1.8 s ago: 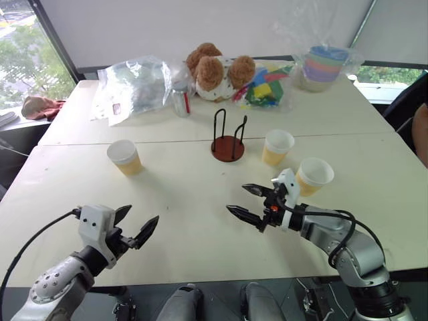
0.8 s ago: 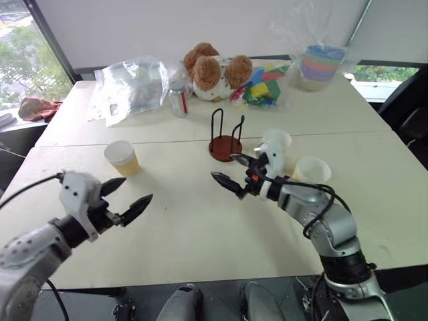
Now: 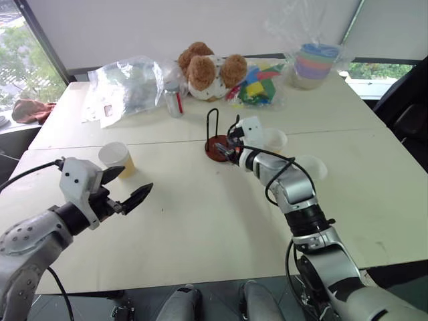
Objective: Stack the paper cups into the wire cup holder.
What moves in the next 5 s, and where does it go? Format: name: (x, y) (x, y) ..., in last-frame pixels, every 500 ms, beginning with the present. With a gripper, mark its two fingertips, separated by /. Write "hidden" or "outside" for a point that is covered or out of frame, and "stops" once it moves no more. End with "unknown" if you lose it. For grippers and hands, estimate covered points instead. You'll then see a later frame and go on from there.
wire cup holder with wooden base: (221, 138) (212, 139) (210, 163) (210, 177) (211, 177) (210, 177) (209, 177) (207, 177) (206, 177) (204, 177) (199, 177)
yellow and white paper cup: (306, 175) hidden hidden (307, 175) (309, 176) (301, 171) (262, 144) (223, 118) (213, 139) (208, 156) (200, 171)
yellow and white paper cup: (271, 146) (271, 146) (271, 146) (273, 147) (274, 147) (274, 147) (272, 146) (271, 146) (269, 145) (267, 144) (261, 143)
left gripper: (126, 167)/(153, 183) (122, 169)/(149, 185) (125, 168)/(151, 185) (138, 165)/(159, 187) (158, 160)/(173, 188) (160, 162)/(176, 189) (152, 163)/(168, 189) (144, 164)/(160, 190) (145, 160)/(162, 187) (147, 155)/(164, 183) (152, 149)/(167, 179)
right gripper: (226, 137)/(215, 144) (217, 136)/(213, 140) (218, 155)/(207, 170) (248, 164)/(238, 187) (299, 163)/(295, 186) (299, 170)/(297, 182) (268, 142)/(263, 156) (237, 114)/(230, 130) (239, 125)/(237, 141) (253, 128)/(255, 144) (267, 136)/(272, 152)

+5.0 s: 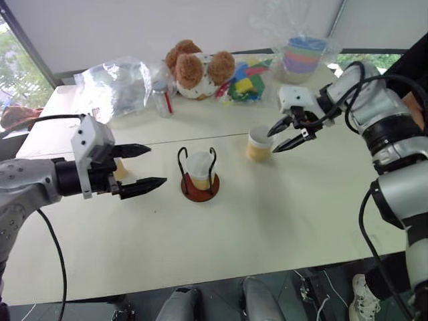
yellow and white paper cup: (261, 143) (261, 143) (236, 108) (212, 92) (198, 135) (199, 146) (199, 158) (197, 168) (200, 167) (202, 167) (203, 166)
left gripper: (152, 149)/(167, 179) (153, 156)/(169, 185) (145, 158)/(161, 185) (140, 159)/(157, 186) (144, 159)/(161, 186) (147, 159)/(165, 186) (147, 156)/(165, 182) (117, 143)/(136, 171) (89, 141)/(101, 173) (110, 157)/(113, 185) (115, 160)/(118, 170)
right gripper: (267, 136)/(272, 152) (258, 140)/(262, 155) (241, 107)/(241, 121) (222, 93)/(220, 105) (207, 133)/(208, 144) (207, 144)/(209, 153) (205, 140)/(213, 153) (214, 126)/(224, 143) (237, 137)/(238, 156) (233, 159)/(235, 179) (233, 160)/(233, 180)

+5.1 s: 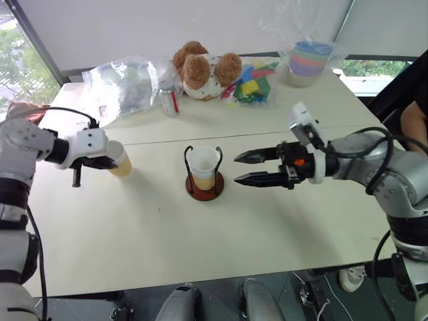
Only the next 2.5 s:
yellow and white paper cup: (114, 159) (185, 110) (196, 131) (201, 149) (200, 156) (200, 162)
left gripper: (115, 160)/(118, 167) (177, 105)/(183, 118) (188, 129)/(190, 141) (181, 137)/(184, 153) (150, 132)/(164, 145) (120, 127)/(145, 136)
right gripper: (233, 160)/(233, 180) (265, 144)/(261, 162) (265, 149)/(260, 166) (264, 150)/(258, 166) (264, 148)/(256, 161) (265, 146)/(254, 156)

